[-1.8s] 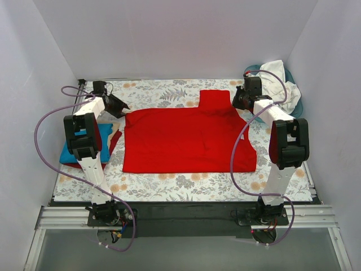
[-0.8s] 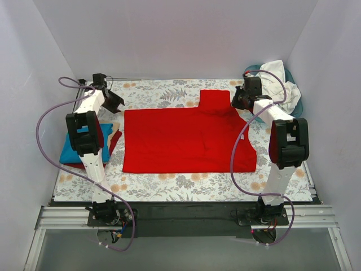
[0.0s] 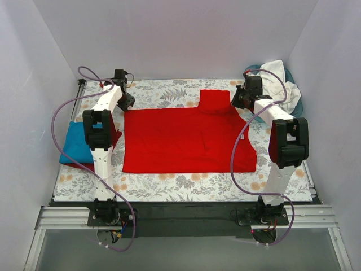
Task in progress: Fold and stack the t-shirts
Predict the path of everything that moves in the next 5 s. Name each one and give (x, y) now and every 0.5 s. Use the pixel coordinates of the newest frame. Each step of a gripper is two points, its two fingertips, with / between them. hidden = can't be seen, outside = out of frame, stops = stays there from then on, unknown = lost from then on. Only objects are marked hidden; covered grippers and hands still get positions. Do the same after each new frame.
red t-shirt: (190, 137) (190, 137) (190, 137) (190, 137) (190, 137) (190, 137) (190, 138) (191, 139) (191, 142) (191, 146) (191, 148)
robot's left gripper: (129, 109)/(130, 105) (129, 110)/(129, 109) (129, 110)/(129, 110) (127, 107)/(127, 104) (129, 113)/(131, 108) (129, 111)/(129, 111) (130, 112)/(130, 112) (129, 109)/(129, 109) (127, 114)/(127, 114) (126, 125)/(126, 125) (126, 131)/(126, 131)
robot's right gripper: (232, 103)/(232, 103) (232, 102)/(232, 102) (233, 102)/(233, 102) (232, 102)/(232, 102) (232, 102)/(232, 102) (233, 102)/(233, 102) (238, 98)/(238, 98) (240, 101)/(240, 101) (242, 110)/(242, 110) (243, 126)/(243, 126) (243, 133)/(243, 133)

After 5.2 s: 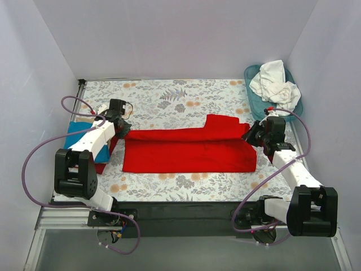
robot's left gripper: (126, 132)/(126, 132) (127, 138)/(127, 132) (137, 133)/(137, 130) (142, 132)/(142, 129) (142, 133)/(142, 130) (142, 141)/(142, 138) (141, 144)/(142, 142) (140, 148)/(141, 145) (140, 142)/(140, 139) (132, 149)/(133, 140) (125, 149)/(125, 141)
robot's right gripper: (243, 135)/(243, 135) (240, 138)/(248, 141) (203, 127)/(211, 127) (206, 112)/(214, 112) (194, 125)/(200, 124) (192, 134)/(198, 133) (194, 140)/(199, 138) (194, 144)/(199, 143) (191, 137)/(196, 136) (202, 134)/(209, 133) (229, 135)/(237, 136)

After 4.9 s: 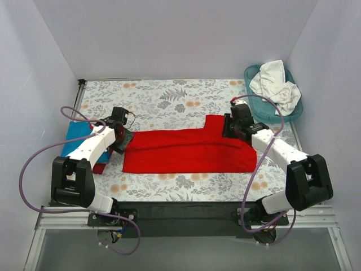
robot's left gripper: (126, 149)/(126, 140) (125, 149)/(125, 144) (125, 146)/(125, 145) (125, 146)/(125, 146) (126, 130)/(126, 130) (128, 110)/(128, 110) (129, 106)/(129, 106) (131, 120)/(131, 120) (130, 129)/(130, 129) (131, 136)/(131, 136) (129, 132)/(129, 126)
robot's right gripper: (223, 132)/(230, 133) (235, 139)/(243, 141) (235, 144)/(243, 147) (237, 145)/(238, 145) (237, 135)/(237, 135) (239, 110)/(239, 110) (239, 105)/(239, 105) (241, 116)/(241, 116) (243, 124)/(243, 124) (243, 131)/(243, 131) (233, 130)/(239, 132)

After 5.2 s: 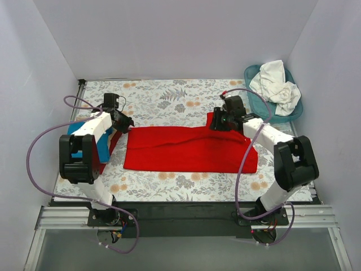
robot's left gripper: (133, 128)/(133, 125) (135, 125)/(135, 122) (135, 127)/(135, 126) (134, 123)/(134, 123) (135, 121)/(135, 121) (138, 131)/(138, 130) (138, 135)/(138, 134) (136, 137)/(136, 136) (134, 137)/(134, 136) stops
robot's right gripper: (210, 127)/(217, 128) (201, 132)/(210, 130) (208, 133)/(208, 133) (211, 136)/(211, 136) (205, 138)/(216, 136) (227, 107)/(237, 108) (229, 115)/(234, 115) (233, 114)/(233, 114) (234, 141)/(234, 141) (236, 151)/(236, 151) (239, 156)/(239, 156)

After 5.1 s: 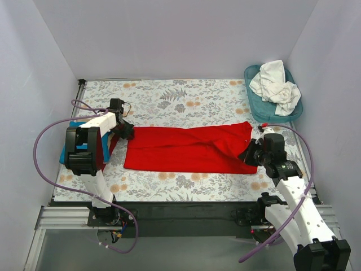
robot's left gripper: (133, 136)/(133, 136) (132, 136)/(132, 136) (132, 136)/(132, 136) (132, 135)/(132, 134) (132, 135)/(132, 134) (132, 135)/(132, 134) (132, 135)/(132, 134) (134, 135)/(134, 133) (184, 136)/(189, 131) (208, 151)/(215, 148) (211, 156)/(218, 154)
robot's right gripper: (240, 155)/(240, 155) (243, 153)/(243, 153) (233, 155)/(243, 158) (225, 151)/(235, 152) (228, 145)/(235, 146) (226, 151)/(229, 151) (220, 148)/(220, 148) (206, 155)/(206, 155) (230, 149)/(233, 149) (239, 160)/(242, 161) (239, 161)/(242, 162)

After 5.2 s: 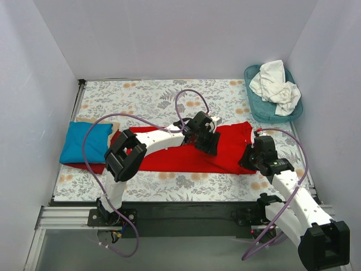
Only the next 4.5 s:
robot's left gripper: (211, 156)/(218, 154) (214, 157)/(215, 156) (214, 157)/(214, 157) (214, 157)/(214, 157) (216, 147)/(216, 147) (216, 146)/(216, 146) (211, 149)/(211, 149) (204, 142)/(204, 142) (170, 130)/(173, 126) (133, 145)/(134, 140)
robot's right gripper: (239, 162)/(242, 163) (237, 165)/(243, 168) (238, 170)/(243, 172) (240, 164)/(240, 164) (246, 146)/(246, 146) (250, 146)/(250, 146) (243, 153)/(243, 153) (238, 137)/(238, 137) (223, 130)/(229, 131) (193, 137)/(199, 136)

